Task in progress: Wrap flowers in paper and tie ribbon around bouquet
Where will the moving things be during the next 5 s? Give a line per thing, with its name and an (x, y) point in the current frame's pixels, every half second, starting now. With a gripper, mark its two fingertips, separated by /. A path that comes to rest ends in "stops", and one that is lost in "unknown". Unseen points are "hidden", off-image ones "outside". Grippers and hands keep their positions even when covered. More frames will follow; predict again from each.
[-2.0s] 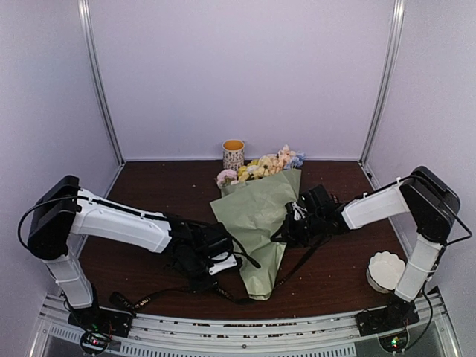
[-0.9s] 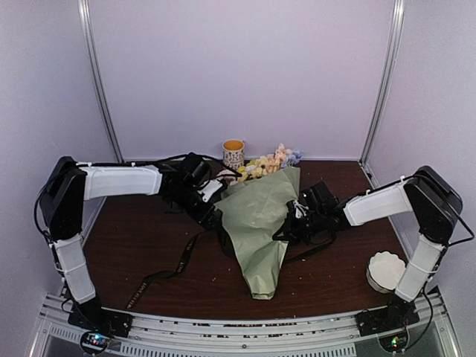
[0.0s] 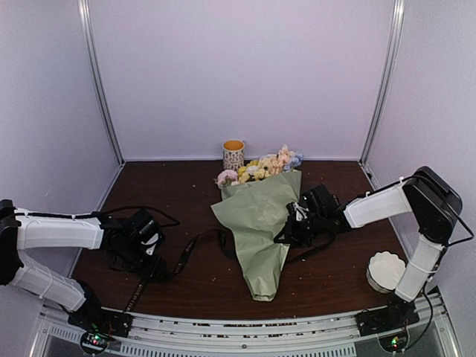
black printed ribbon: (220, 242) (220, 242) (220, 242) (221, 242) (234, 250) (228, 237) (242, 228) (255, 242) (260, 245) stops
robot's left gripper: (147, 272)/(165, 278) (158, 276)/(158, 276) (142, 273)/(163, 281) (154, 282)/(154, 283) (173, 226)/(173, 226) (195, 139)/(195, 139) (262, 164)/(262, 164) (255, 224)/(255, 224) stops
robot's right gripper: (275, 241)/(276, 241) (276, 241)/(276, 242) (277, 242)/(277, 242) (277, 242)/(277, 242) (277, 243)/(277, 243) (277, 243)/(277, 243) (277, 242)/(277, 242) (282, 238)/(292, 242) (321, 217)/(340, 220) (335, 224)/(341, 225) (330, 226)/(340, 227)

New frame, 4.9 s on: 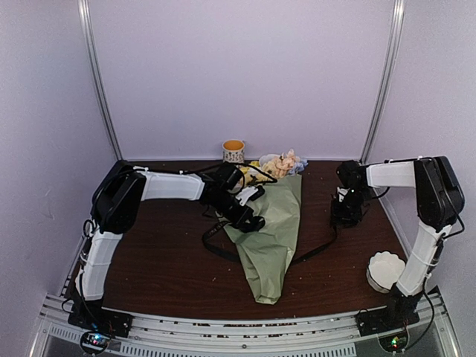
black printed ribbon: (262, 245) (267, 238) (276, 216) (269, 218) (262, 220) (254, 223) (253, 223) (253, 223) (256, 220) (267, 216) (274, 213)
robot's left gripper: (254, 226)/(254, 226) (253, 227)/(253, 227) (250, 225)/(250, 225) (243, 221)/(244, 221) (248, 211)/(248, 211) (249, 210)/(249, 210) (250, 209)/(250, 209) (249, 208)/(249, 208) (245, 206)/(251, 211) (240, 211)/(247, 215) (247, 204)/(257, 212)
robot's right gripper: (331, 225)/(341, 226) (341, 215)/(342, 215) (283, 155)/(283, 155) (258, 202)/(266, 202) (262, 191)/(270, 192) (244, 208)/(253, 210) (239, 207)/(247, 210) (245, 212)/(245, 212) (257, 205)/(257, 205) (292, 196)/(292, 196) (294, 208)/(294, 208)

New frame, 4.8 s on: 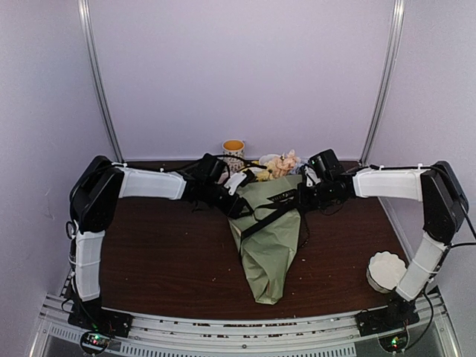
black printed ribbon: (274, 214) (274, 212) (273, 211) (268, 216) (266, 219) (266, 219) (267, 219) (267, 218) (264, 222) stops
robot's left gripper: (244, 206)/(253, 213) (252, 203)/(262, 212) (248, 216)/(248, 216) (227, 218)/(227, 219) (207, 224)/(215, 227) (249, 194)/(257, 209) (245, 231)/(248, 242) (245, 229)/(246, 229) (252, 219)/(252, 220) (255, 219)/(255, 219) (255, 217)/(255, 217)
robot's right gripper: (294, 203)/(294, 203) (294, 206)/(294, 206) (295, 184)/(295, 184) (297, 192)/(298, 192) (298, 193)/(298, 193) (298, 191)/(298, 191) (298, 191)/(298, 191) (293, 189)/(294, 189) (276, 222)/(276, 222) (277, 234)/(285, 232) (283, 222)/(292, 221)

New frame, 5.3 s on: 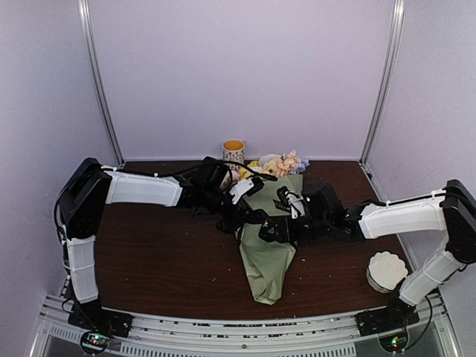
black printed ribbon: (263, 224) (262, 224) (260, 224) (259, 227) (251, 233) (252, 235) (254, 237) (256, 238) (259, 240) stops
robot's left gripper: (255, 217)/(255, 217) (255, 216)/(255, 216) (251, 215)/(251, 216) (251, 219)/(255, 226) (238, 205)/(243, 217) (229, 214)/(236, 226) (225, 229)/(226, 230) (198, 216)/(198, 216) (197, 213)/(197, 213) stops
robot's right gripper: (265, 231)/(275, 230) (255, 229)/(267, 229) (256, 231)/(256, 231) (269, 245)/(270, 245) (274, 249)/(274, 249) (276, 252)/(277, 252) (283, 247)/(284, 247) (310, 259)/(310, 259) (310, 272)/(320, 270) (294, 257)/(304, 258) (293, 259)/(293, 259)

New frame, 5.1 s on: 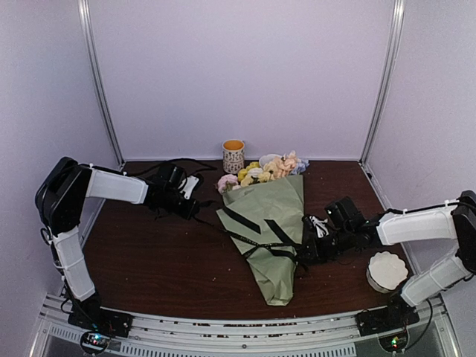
robot's left gripper: (198, 211)/(198, 211) (197, 211)/(197, 211) (196, 211)/(197, 211) (197, 212)/(197, 212) (209, 230)/(210, 230) (206, 246)/(211, 249) (210, 238)/(220, 247) (242, 217)/(250, 225) (235, 219)/(243, 227) (236, 205)/(246, 214) (239, 224)/(246, 240)
robot's right gripper: (296, 259)/(297, 259) (308, 263)/(309, 263) (314, 257)/(314, 257) (292, 222)/(293, 222) (299, 184)/(299, 184) (303, 190)/(303, 190) (290, 175)/(290, 175) (278, 159)/(278, 159) (286, 140)/(286, 140) (297, 181)/(297, 181) (298, 185)/(299, 185)

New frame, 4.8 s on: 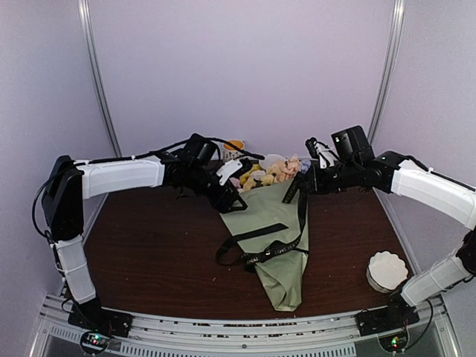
flower bouquet in green paper: (271, 222) (271, 222) (271, 222) (272, 222) (272, 219) (270, 205) (267, 201) stops
black printed ribbon: (269, 241) (270, 240) (271, 240) (271, 239) (270, 232) (263, 221) (260, 236) (259, 239) (259, 241) (264, 238) (258, 234)
robot's left gripper: (238, 196)/(246, 209) (232, 236)/(238, 251) (233, 238)/(233, 239) (221, 227)/(221, 228) (232, 200)/(233, 200) (150, 214)/(150, 214) (128, 225)/(129, 225) (120, 223)/(120, 223) (115, 225)/(115, 225) (154, 203)/(166, 204) (232, 170)/(239, 200)
robot's right gripper: (298, 185)/(298, 185) (299, 185)/(299, 185) (300, 186)/(300, 186) (310, 183)/(310, 183) (286, 172)/(286, 172) (361, 212)/(362, 212) (381, 228)/(381, 228) (388, 236)/(388, 236) (388, 238)/(388, 239) (361, 167)/(362, 167) (305, 139)/(305, 139)

